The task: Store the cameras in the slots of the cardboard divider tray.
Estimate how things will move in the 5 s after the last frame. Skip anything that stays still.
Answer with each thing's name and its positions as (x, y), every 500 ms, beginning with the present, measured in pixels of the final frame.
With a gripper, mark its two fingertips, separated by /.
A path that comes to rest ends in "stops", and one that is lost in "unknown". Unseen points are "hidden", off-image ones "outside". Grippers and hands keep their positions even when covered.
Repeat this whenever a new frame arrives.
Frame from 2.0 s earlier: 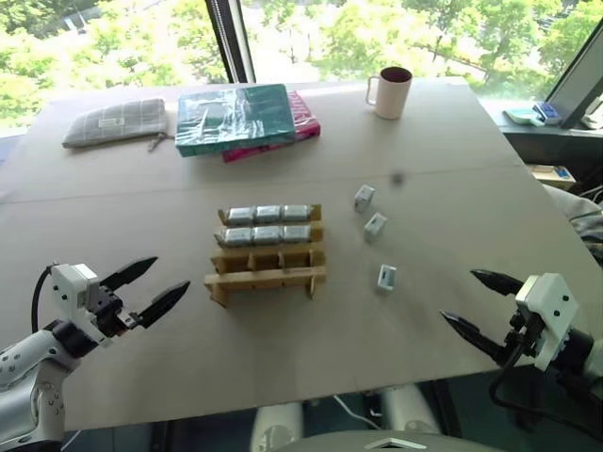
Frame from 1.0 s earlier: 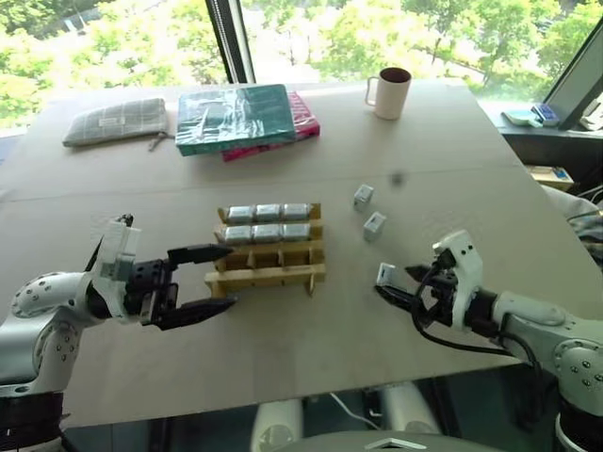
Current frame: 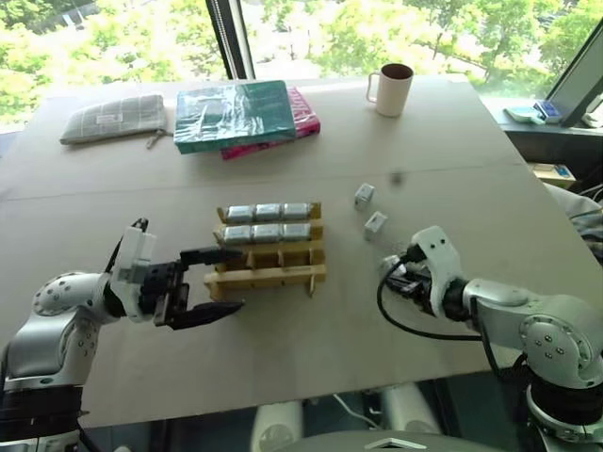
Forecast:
small silver camera: (392, 269) (333, 228) (256, 236) (230, 253) (234, 259) (235, 261) (228, 263) stops
small silver camera: (376, 226) hidden hidden (373, 224) (373, 224) hidden (368, 224) (366, 223) (366, 224) (367, 224) (364, 236)
left gripper: (244, 253)/(246, 302) (216, 255)/(228, 298) (182, 269)/(198, 305) (176, 274)/(192, 312) (174, 274)/(190, 314) (190, 264)/(204, 307) (230, 246)/(239, 295) (231, 242)/(240, 291) (223, 248)/(233, 295) (219, 253)/(229, 300) (214, 255)/(226, 302)
right gripper: (399, 266)/(383, 280) (333, 219)/(324, 234) (259, 227)/(253, 248) (232, 242)/(227, 262) (234, 235)/(232, 264) (267, 193)/(263, 238) (383, 205)/(356, 217) (380, 215)/(357, 220) (379, 217)/(354, 223) (377, 216)/(350, 222) (373, 225)/(351, 232)

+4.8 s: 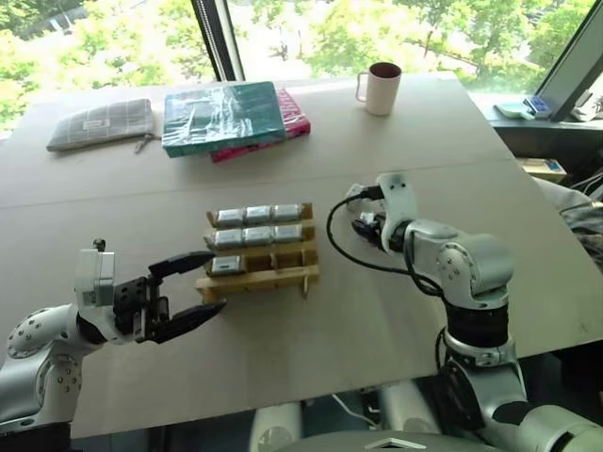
small silver camera: (226, 265) (228, 265) (229, 265) (229, 265) (231, 262) (232, 262) (236, 258) stops
small silver camera: (367, 225) (360, 252) (359, 263) (360, 258) (371, 229) (356, 209) (329, 194) (288, 228) (273, 242) (267, 248) (266, 249)
left gripper: (216, 254)/(227, 301) (212, 257)/(224, 303) (209, 256)/(221, 302) (212, 253)/(222, 299) (256, 217)/(272, 245) (328, 202)/(343, 213) (316, 186)/(329, 195) (278, 216)/(284, 230) (267, 227)/(269, 244) (262, 231)/(263, 249) (262, 223)/(263, 246)
right gripper: (374, 217)/(352, 222) (371, 238)/(349, 247) (372, 249)/(345, 265) (370, 250)/(348, 268) (378, 220)/(365, 241) (361, 194)/(351, 225) (373, 195)/(357, 244) (391, 200)/(375, 260) (394, 201)/(378, 264) stops

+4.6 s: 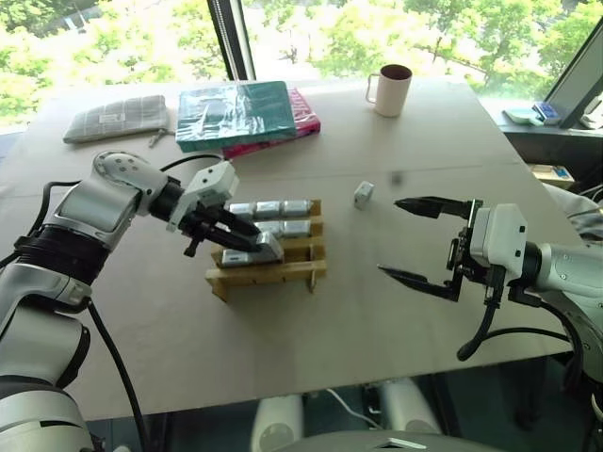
small silver camera: (267, 248) (265, 249) (264, 251) (262, 253) (264, 253) (262, 254) (259, 255) stops
small silver camera: (364, 195) (363, 195) (362, 195) (361, 195) (363, 195) (361, 194) (360, 192) (360, 193) (360, 205) (360, 218) (360, 220)
left gripper: (261, 232)/(263, 250) (263, 221)/(263, 244) (264, 211)/(264, 239) (254, 194)/(259, 224) (201, 216)/(211, 247) (177, 227)/(185, 261) (176, 221)/(185, 255) (178, 214)/(189, 248) (185, 212)/(195, 247) (191, 211)/(202, 245) (194, 215)/(205, 248)
right gripper: (394, 202)/(377, 266) (390, 203)/(373, 266) (386, 204)/(369, 266) (379, 196)/(359, 252) (363, 184)/(331, 203) (367, 186)/(338, 193) (367, 185)/(346, 191) (366, 187)/(348, 193) (366, 200)/(343, 213) (366, 212)/(337, 232) (369, 218)/(336, 236)

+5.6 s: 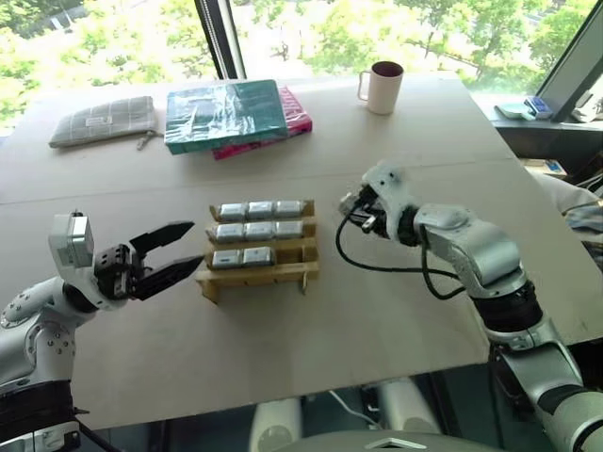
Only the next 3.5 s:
small silver camera: (352, 207) (291, 242) (291, 253) (289, 257) (289, 259) (288, 261) (292, 258) (294, 256)
left gripper: (195, 223)/(204, 255) (197, 238)/(204, 274) (198, 243)/(204, 280) (196, 250)/(201, 291) (199, 252)/(204, 291) (201, 253)/(207, 291) (199, 253)/(209, 289) (200, 249)/(214, 282)
right gripper: (360, 202)/(345, 215) (295, 231)/(286, 249) (296, 239)/(289, 262) (297, 234)/(295, 269) (297, 228)/(295, 271) (298, 221)/(296, 274) (312, 215)/(307, 265) (334, 208)/(323, 256)

